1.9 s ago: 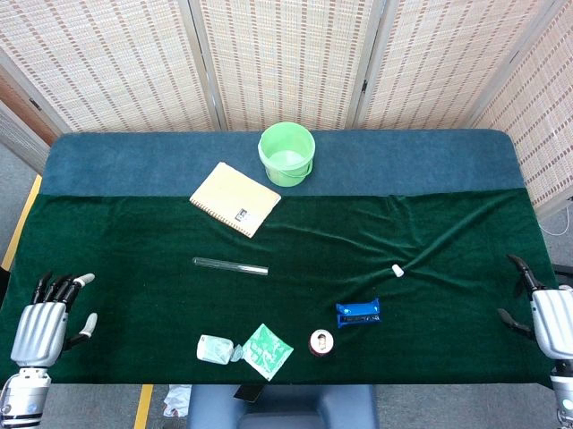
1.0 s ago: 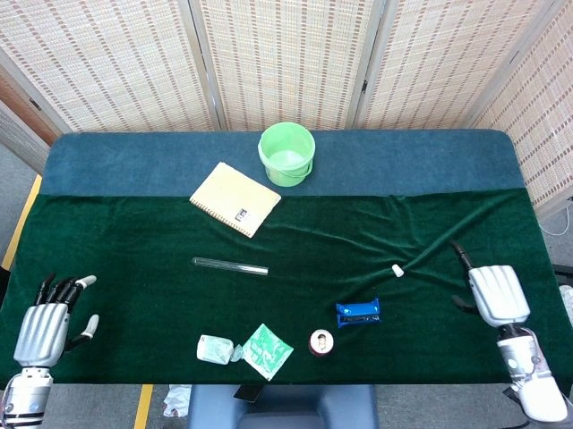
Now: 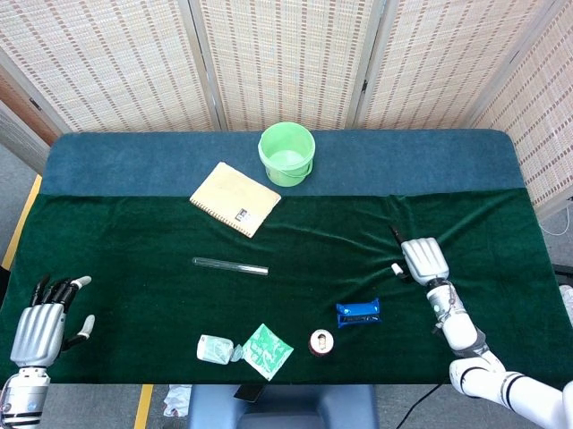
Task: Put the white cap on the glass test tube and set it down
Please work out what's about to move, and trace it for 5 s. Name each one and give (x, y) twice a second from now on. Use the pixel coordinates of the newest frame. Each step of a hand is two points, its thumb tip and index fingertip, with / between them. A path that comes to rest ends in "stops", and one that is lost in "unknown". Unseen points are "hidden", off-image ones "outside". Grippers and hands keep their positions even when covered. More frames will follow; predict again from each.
white cap: (397, 269) (395, 264) (395, 259) (395, 260) (395, 260) (395, 260) (395, 260) (395, 260) (396, 260) (393, 257) (414, 255)
left hand: (92, 316)/(90, 278) (92, 316)/(90, 278) (92, 316)/(90, 278) (92, 316)/(89, 278) (96, 316)/(94, 278) (95, 316)/(92, 279) (93, 316)/(91, 279) (93, 317)/(90, 279) (94, 317)/(91, 280) (95, 313)/(93, 275) (130, 285)/(137, 258)
right hand: (398, 274)/(392, 226) (394, 267)/(387, 217) (395, 263)/(389, 215) (397, 261)/(392, 210) (408, 272)/(401, 233) (401, 271)/(394, 247) (396, 266)/(393, 252) (396, 265)/(393, 254) (397, 265)/(395, 254) (396, 264)/(393, 252) (417, 261)/(416, 249)

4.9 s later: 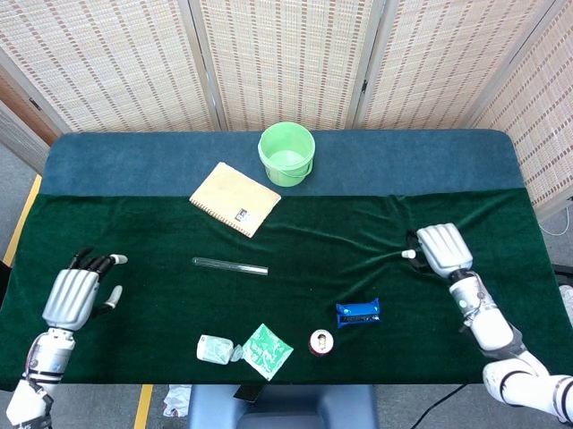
white cap: (408, 254) (435, 258) (445, 262) (445, 265) (445, 265) (445, 265) (437, 264) (397, 269) (342, 281) (320, 287) (322, 287)
glass test tube: (230, 265) (230, 265) (230, 265) (230, 265) (230, 265) (230, 266) (234, 267) (249, 274) (266, 285) (271, 289) (271, 290)
left hand: (119, 288)/(125, 259) (175, 275)/(184, 253) (210, 272)/(218, 254) (223, 272)/(229, 256) (227, 272)/(232, 257) (228, 271)/(232, 259) (233, 273)/(236, 261) (252, 281)/(254, 268) (271, 291)/(274, 279) (278, 295)/(280, 282) (277, 297)/(279, 283)
right hand: (412, 260)/(411, 248) (438, 265)/(438, 252) (449, 269)/(449, 256) (449, 271)/(449, 258) (449, 272)/(449, 258) (448, 271)/(448, 258) (440, 271)/(440, 257) (403, 277)/(400, 262) (349, 288)/(345, 273) (327, 294)/(321, 279) (329, 293)/(323, 278)

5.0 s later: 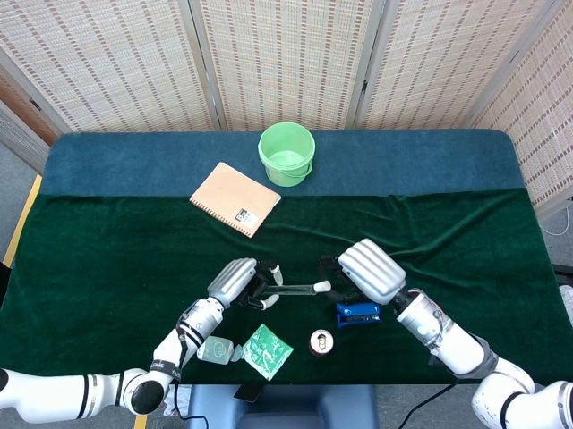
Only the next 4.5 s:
white cap: (322, 287) (321, 288) (318, 287) (314, 285) (311, 283) (306, 282) (283, 278) (264, 274) stops
glass test tube: (271, 290) (271, 290) (271, 291) (270, 291) (268, 289) (263, 286) (243, 278) (228, 274) stops
left hand: (277, 297)/(279, 283) (276, 297)/(279, 283) (276, 297)/(279, 284) (276, 297)/(279, 284) (275, 296)/(277, 282) (268, 292)/(269, 279) (240, 283)/(242, 271) (224, 279)/(226, 267) (216, 273)/(220, 255) (201, 265)/(208, 240)
right hand: (329, 293)/(323, 278) (327, 295)/(322, 279) (325, 294)/(319, 279) (321, 292)/(315, 277) (319, 291)/(313, 275) (319, 288)/(311, 266) (336, 279)/(316, 229) (383, 268)/(374, 215) (422, 265)/(422, 211) (449, 263)/(454, 207)

